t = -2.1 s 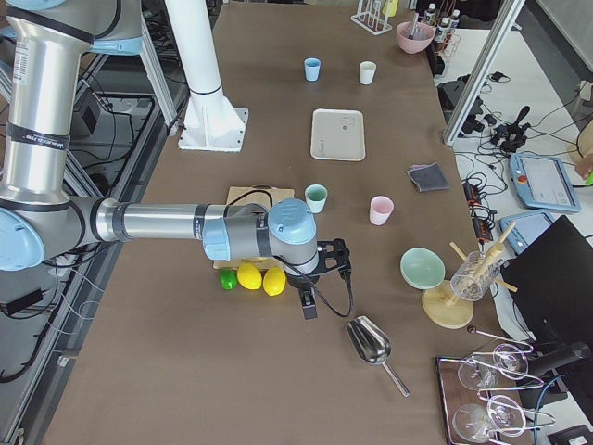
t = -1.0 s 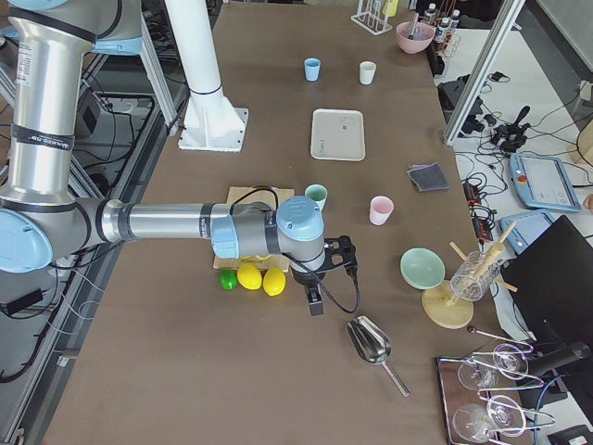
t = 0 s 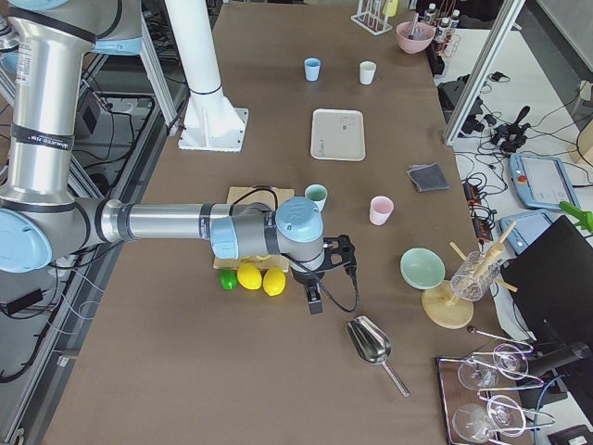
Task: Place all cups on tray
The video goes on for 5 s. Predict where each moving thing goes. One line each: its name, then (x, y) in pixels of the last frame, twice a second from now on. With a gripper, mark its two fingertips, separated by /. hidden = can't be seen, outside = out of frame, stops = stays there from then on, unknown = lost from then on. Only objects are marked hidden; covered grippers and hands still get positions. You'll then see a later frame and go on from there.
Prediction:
blue cup: (312, 70) (312, 70) (312, 70) (312, 70) (312, 70) (312, 70) (314, 70) (316, 72) (323, 81) (327, 94) (324, 103)
left gripper: outside outside outside outside (322, 45)/(322, 42) (316, 59)/(316, 54) (314, 66)/(314, 62) (317, 66)/(317, 63) (324, 74)/(324, 72) (328, 86)/(328, 84) (325, 96)/(325, 93)
right gripper: (316, 313)/(314, 302) (314, 302)/(313, 292) (314, 290)/(312, 280) (321, 262)/(320, 253) (329, 235)/(328, 226) (329, 231)/(328, 222) (328, 228)/(327, 219) (329, 223)/(328, 214) (325, 219)/(325, 211) (321, 215)/(321, 207) (320, 210)/(320, 203)

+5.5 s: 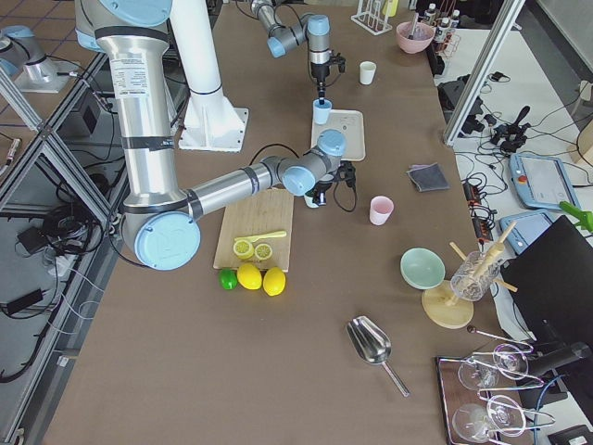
cream cup: (368, 72) (368, 72) (368, 72) (368, 72) (368, 72) (367, 72) (367, 72) (369, 76) (363, 90) (357, 105) (353, 114)
green cup: (313, 194) (322, 166) (331, 138) (329, 134) (327, 138) hidden hidden (327, 138) stops
pink cup: (381, 210) (381, 210) (381, 210) (381, 210) (381, 210) (381, 210) (381, 210) (381, 210) (381, 210) (381, 210) (377, 195)
left gripper: (322, 105)/(322, 102) (329, 90)/(329, 87) (336, 76)/(336, 72) (351, 63)/(351, 58) (365, 62)/(365, 58) (365, 65)/(365, 61) (364, 68)/(364, 65) (368, 71)/(368, 68) (362, 84)/(362, 81) (355, 99)/(355, 96) (353, 99)/(353, 95)
right gripper: (318, 205)/(318, 199) (326, 175)/(326, 170) (334, 145)/(334, 140) (330, 138)/(330, 133) (336, 147)/(336, 142) (358, 163)/(358, 156) (379, 178)/(379, 170) (392, 213)/(391, 204) (390, 220)/(389, 211) (385, 223)/(384, 214) (379, 208)/(378, 200)

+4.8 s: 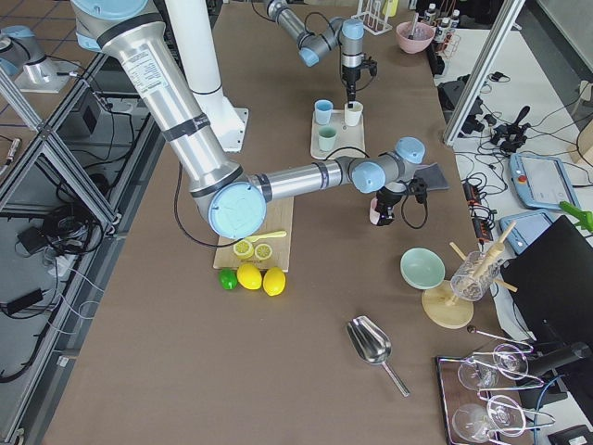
pink cup: (381, 210) (371, 173) (361, 139) (357, 139) (353, 139) stops
left gripper: (350, 108)/(350, 105) (357, 85)/(357, 81) (364, 62)/(364, 58) (357, 51)/(357, 47) (350, 40)/(350, 36) (339, 30)/(339, 27) (326, 22)/(326, 19) (319, 18)/(319, 14) (319, 19)/(319, 16) (321, 16)/(321, 13) (324, 13)/(324, 9)
right gripper: (383, 225)/(382, 216) (373, 182)/(373, 175) (365, 144)/(365, 140) (370, 163)/(370, 157) (376, 183)/(376, 175) (367, 217)/(367, 208) (350, 261)/(349, 251) (340, 286)/(338, 276) stops

